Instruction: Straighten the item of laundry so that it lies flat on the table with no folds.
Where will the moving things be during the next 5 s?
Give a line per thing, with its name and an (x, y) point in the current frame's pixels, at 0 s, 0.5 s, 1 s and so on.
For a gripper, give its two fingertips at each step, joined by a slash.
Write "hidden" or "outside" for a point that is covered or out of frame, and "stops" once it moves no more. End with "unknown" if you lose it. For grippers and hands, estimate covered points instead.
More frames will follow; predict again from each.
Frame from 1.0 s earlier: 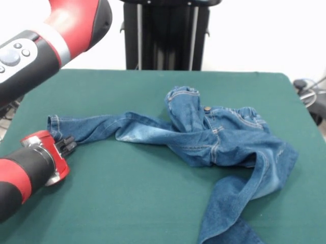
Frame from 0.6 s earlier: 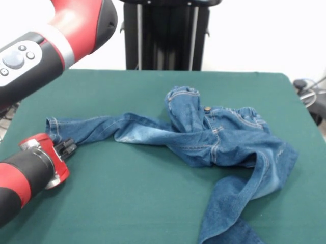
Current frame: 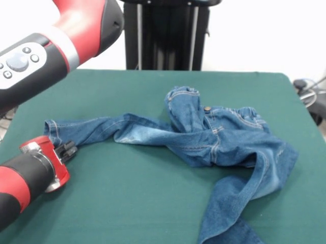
gripper: (75, 143)/(75, 143) (76, 144)/(76, 144) (77, 145)/(77, 145) (77, 145)/(77, 145) (77, 145)/(77, 145) (77, 145)/(77, 145) (79, 146)/(79, 146) (79, 146)/(79, 146) (79, 146)/(79, 146) (81, 146)/(81, 146) (82, 147)/(82, 147)

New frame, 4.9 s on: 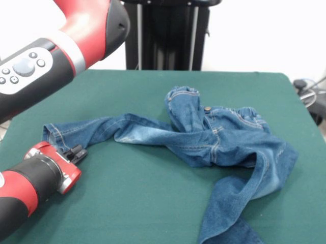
gripper: (82, 147)/(82, 147) (82, 147)/(82, 147) (81, 149)/(81, 149) (81, 149)/(81, 149) (81, 149)/(81, 149) (81, 152)/(81, 152) (80, 157)/(80, 157) (79, 159)/(79, 159) (78, 160)/(78, 160) (77, 161)/(77, 161) (75, 163)/(75, 163)

